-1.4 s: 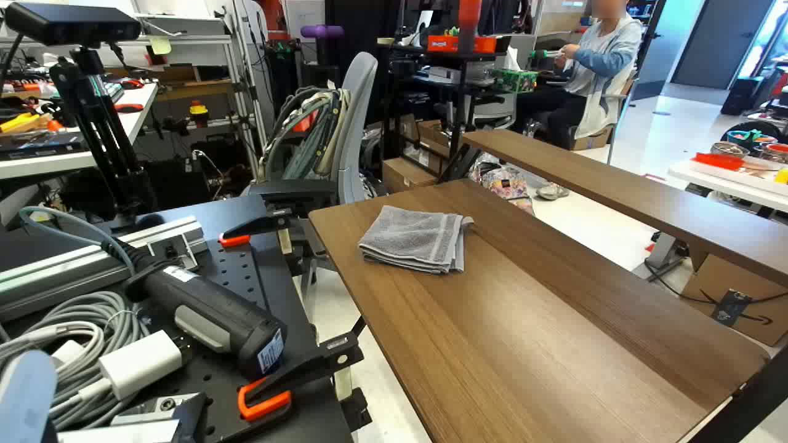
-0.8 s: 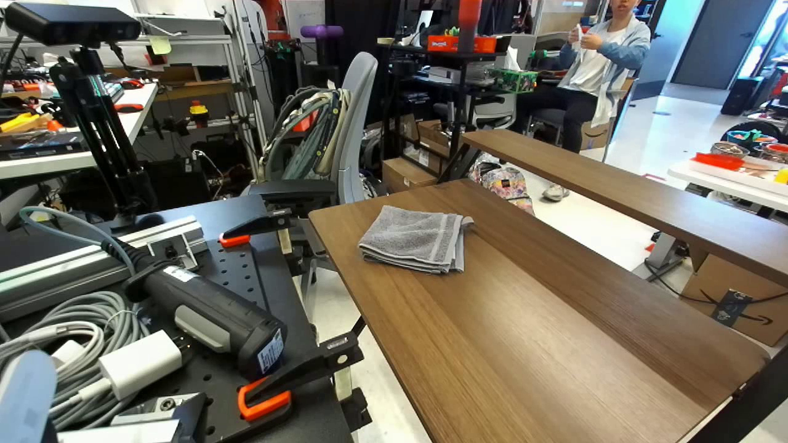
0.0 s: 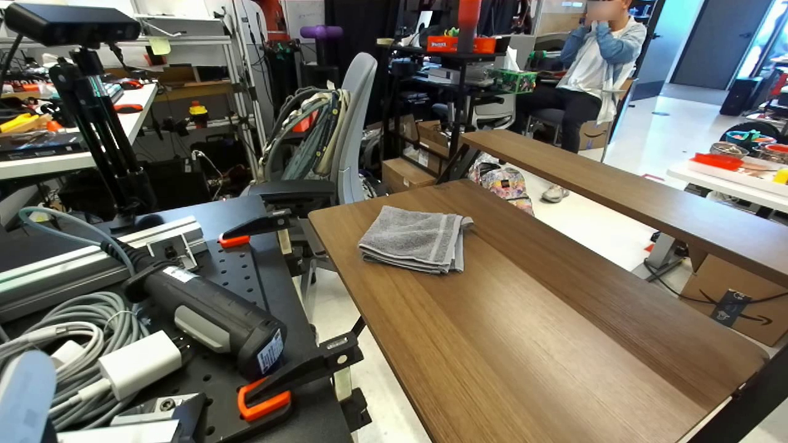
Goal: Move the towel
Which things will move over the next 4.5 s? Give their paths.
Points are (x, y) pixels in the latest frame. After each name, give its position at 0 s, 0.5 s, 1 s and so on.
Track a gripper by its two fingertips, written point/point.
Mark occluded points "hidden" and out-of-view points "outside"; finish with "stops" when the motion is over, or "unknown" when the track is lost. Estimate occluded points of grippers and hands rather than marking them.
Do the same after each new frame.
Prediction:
folded gray towel: (416, 239) (416, 239) (416, 239) (416, 239) (416, 239) (418, 240) (426, 246) (448, 264) (478, 298) (497, 320)
gripper: outside (391, 71)/(338, 64) (403, 186)/(360, 165) (406, 205)/(372, 184) (419, 210)/(390, 189) (423, 223)/(397, 201) (437, 236)/(412, 214) (461, 255)/(435, 230) (491, 280)/(461, 252) (528, 305)/(493, 271)

